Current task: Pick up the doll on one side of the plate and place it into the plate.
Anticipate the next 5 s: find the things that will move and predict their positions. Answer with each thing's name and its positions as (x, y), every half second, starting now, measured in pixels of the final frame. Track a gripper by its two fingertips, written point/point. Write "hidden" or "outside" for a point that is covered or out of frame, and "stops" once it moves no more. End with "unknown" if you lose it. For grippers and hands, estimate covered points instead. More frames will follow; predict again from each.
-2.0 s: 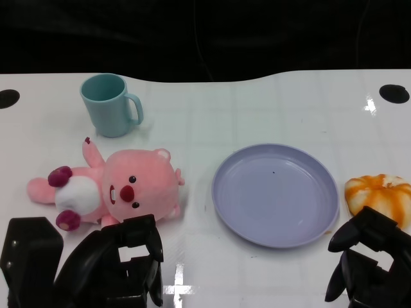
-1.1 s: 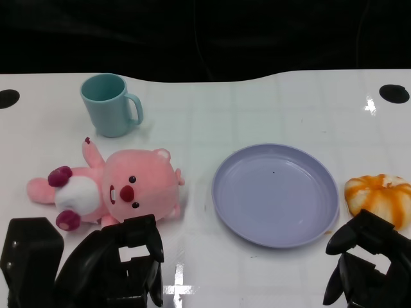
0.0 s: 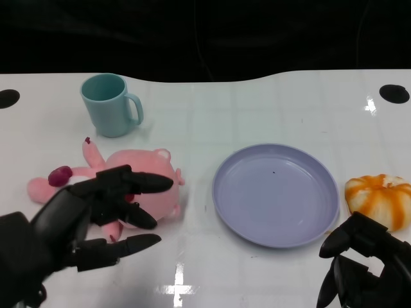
pink plush doll: (115, 189) (115, 189) (115, 189) (115, 189) (115, 188) (113, 186) (115, 185) (117, 187) (111, 186) (134, 174) (190, 149)
left gripper: (160, 239)/(172, 183) (131, 217)/(143, 134) (102, 210)/(120, 126) (91, 211)/(107, 138) (88, 214)/(101, 155) (87, 214)/(96, 171) (90, 213)/(99, 170) (92, 218)/(100, 172) (90, 219)/(94, 169) (113, 207)/(122, 151) (167, 182)/(177, 126)
right gripper: (319, 307)/(320, 255) (319, 307)/(321, 256) (319, 307)/(322, 259) (320, 307)/(322, 261) (322, 307)/(323, 265) (326, 307)/(326, 266) (325, 307)/(325, 264) (323, 307)/(323, 262) (322, 307)/(322, 262) (321, 307)/(322, 262) (325, 307)/(326, 259)

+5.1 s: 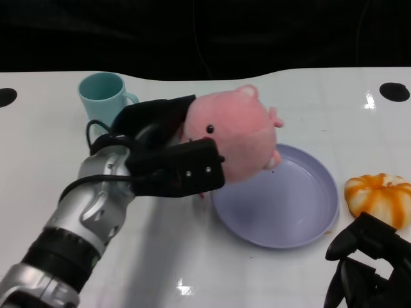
pink plush doll: (203, 144) (250, 144) (286, 155) (270, 172) (267, 168) stops
left gripper: (180, 176)/(189, 121) (225, 170)/(233, 121) (256, 179)/(268, 128) (252, 181)/(277, 120) (248, 183)/(276, 110) (217, 198)/(252, 117) (195, 223)/(225, 166) (172, 248)/(199, 215) (153, 279)/(178, 255) (138, 306)/(162, 286) (142, 307)/(163, 287)
right gripper: (326, 307)/(327, 258) (326, 307)/(327, 258) (325, 307)/(326, 258) (325, 307)/(326, 258) (324, 307)/(326, 256) (324, 307)/(325, 255) (321, 307)/(322, 255) (318, 307)/(319, 255) (321, 307)/(320, 253) (324, 306)/(323, 253) (325, 307)/(323, 257)

